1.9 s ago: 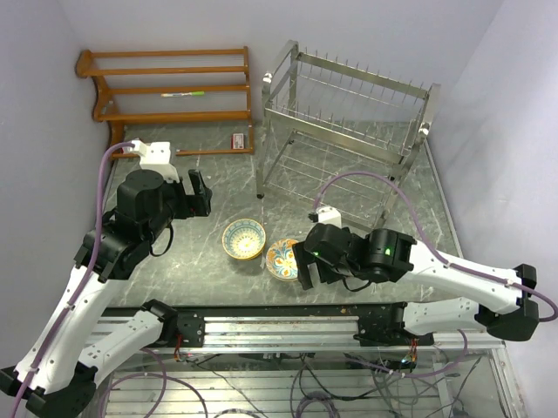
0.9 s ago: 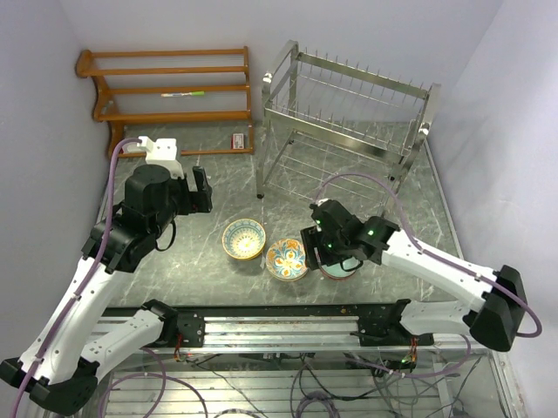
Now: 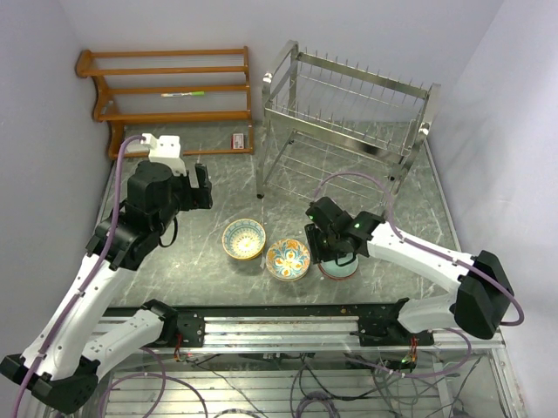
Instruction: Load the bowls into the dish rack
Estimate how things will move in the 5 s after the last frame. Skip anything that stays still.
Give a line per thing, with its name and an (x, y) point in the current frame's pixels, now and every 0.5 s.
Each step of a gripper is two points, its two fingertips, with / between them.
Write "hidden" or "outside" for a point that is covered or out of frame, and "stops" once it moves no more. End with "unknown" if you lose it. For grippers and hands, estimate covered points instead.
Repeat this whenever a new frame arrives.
pale green bowl: (338, 259) (338, 259) (338, 257) (329, 238) (302, 237) (278, 225) (270, 201) (273, 180) (283, 155) (290, 141) (293, 136)
robot's left gripper: (175, 182)/(210, 184) (176, 181)/(211, 184) (176, 184)/(210, 185) (174, 184)/(208, 184) (172, 177)/(207, 177) (172, 167)/(208, 169) (171, 155)/(208, 160) (174, 147)/(211, 154) (174, 146)/(211, 152) (178, 153)/(214, 160) (181, 154)/(216, 161)
robot's right gripper: (313, 259)/(325, 256) (315, 265)/(325, 263) (321, 260)/(323, 259) (310, 240)/(312, 240) (283, 231)/(285, 231) (273, 223)/(274, 223) (270, 194)/(271, 195) (276, 172)/(277, 173) (287, 148)/(287, 148) (294, 135)/(294, 136) (299, 131)/(299, 132)

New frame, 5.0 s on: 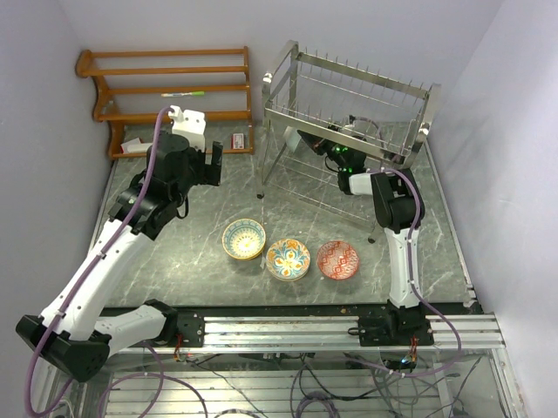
robot's left gripper: (181, 154)/(216, 161) (181, 155)/(216, 162) (181, 154)/(216, 161) (181, 154)/(216, 161) (181, 154)/(216, 161) (180, 153)/(215, 160) (183, 156)/(218, 161) (192, 160)/(225, 165) (193, 163)/(226, 168) (189, 163)/(223, 166) (188, 167)/(221, 170)
robot's right gripper: (299, 131)/(300, 132) (301, 138)/(302, 138) (307, 133)/(310, 139) (306, 131)/(310, 138) (282, 144)/(284, 150) (277, 182)/(279, 188) (268, 231)/(275, 232) (304, 263)/(319, 262) (320, 270)/(338, 265) (316, 271)/(330, 266) (322, 268)/(324, 267)

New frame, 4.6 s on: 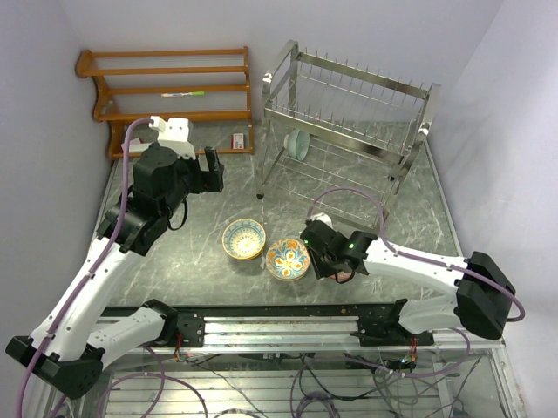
red patterned bowl with blue zigzag exterior: (337, 259) (332, 252) (326, 245) (292, 225) (264, 215) (268, 188) (287, 156) (305, 146) (314, 143) stops
robot's left gripper: (189, 163)/(222, 166) (187, 168)/(221, 170) (183, 163)/(217, 166) (171, 143)/(209, 146) (166, 134)/(205, 138) (165, 125)/(205, 132) (172, 125)/(211, 132) (177, 126)/(215, 133) (183, 127)/(220, 135) (188, 128)/(224, 136) (189, 127)/(225, 136)
robot's right gripper: (317, 271)/(326, 267) (323, 266)/(326, 265) (306, 249)/(308, 248) (275, 230)/(277, 229) (261, 213)/(262, 213) (269, 183)/(269, 184) (290, 147)/(290, 148) (312, 139)/(312, 139) (319, 136)/(319, 137) (323, 136)/(323, 137) (322, 142)/(322, 143)

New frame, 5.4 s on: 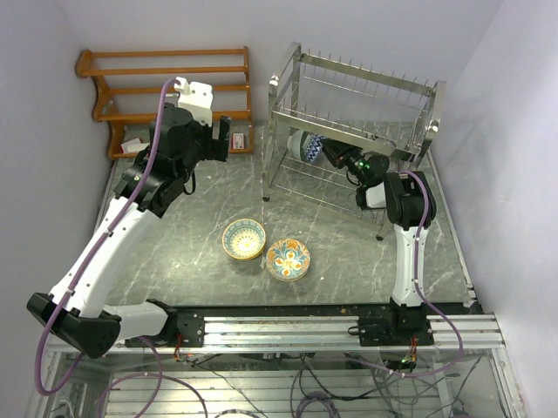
orange and blue floral bowl: (288, 259) (288, 259) (288, 259) (288, 259) (288, 259) (288, 259) (288, 259) (288, 259) (288, 258) (286, 256) (274, 244)
robot's left gripper: (189, 127)/(225, 136) (186, 126)/(222, 134) (184, 127)/(220, 135) (179, 132)/(216, 140) (183, 134)/(220, 142) (184, 135)/(221, 142) (175, 141)/(213, 146) (169, 148)/(207, 152) (166, 149)/(205, 154) stops
robot's right gripper: (322, 140)/(321, 145) (324, 132)/(322, 138) (308, 128)/(307, 133) (289, 155)/(287, 160) (275, 199)/(275, 204) (271, 230)/(282, 232) (260, 265)/(275, 260) (264, 272)/(278, 266) (269, 265)/(271, 264) (271, 259)/(273, 258) (258, 245)/(260, 244)

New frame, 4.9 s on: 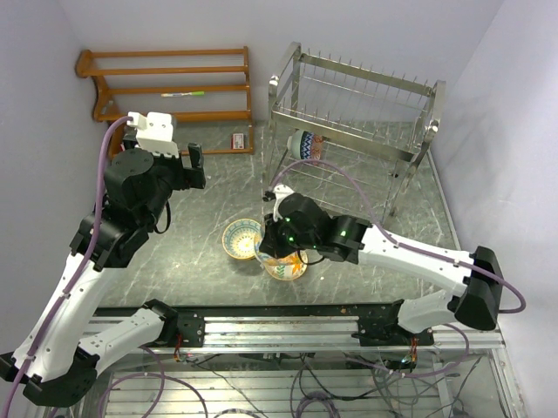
orange and blue floral bowl: (276, 246) (261, 231) (272, 199) (287, 174) (303, 163) (315, 151) (321, 139) (329, 129) (333, 129) (335, 133) (336, 138)
robot's left gripper: (163, 151)/(202, 156) (158, 135)/(198, 140) (157, 124)/(199, 130) (167, 123)/(207, 130) (174, 122)/(213, 130) (181, 124)/(219, 133) (184, 127)/(221, 136) (187, 130)/(223, 140) (188, 131)/(225, 141) stops
robot's right gripper: (261, 248)/(263, 247) (261, 229)/(262, 229) (266, 193)/(267, 194) (295, 166)/(295, 167) (310, 156)/(310, 157) (325, 145)/(325, 146) (331, 133)/(331, 133) (336, 126)/(336, 127) (340, 122)/(340, 123) (342, 128)/(341, 129) (343, 132)/(343, 133)

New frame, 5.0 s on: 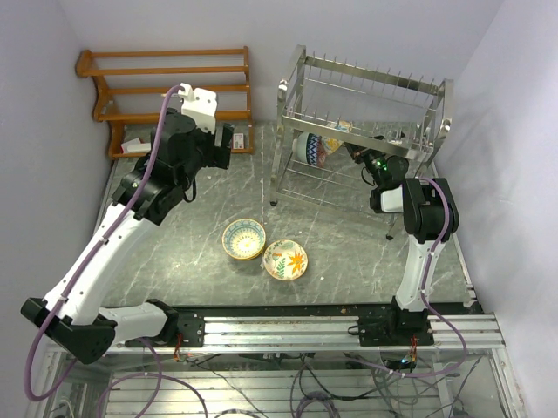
orange and blue floral bowl: (336, 138) (333, 144) (330, 149) (331, 151) (331, 153) stops
robot's right gripper: (343, 132)/(343, 133) (343, 137)/(343, 138) (341, 144)/(341, 145) (340, 142)/(341, 143) (339, 143)/(341, 151) (341, 142)/(343, 146) (334, 138)/(338, 143) (333, 135)/(341, 143) (332, 129)/(336, 137) (315, 160)/(316, 166) (298, 204)/(304, 210)

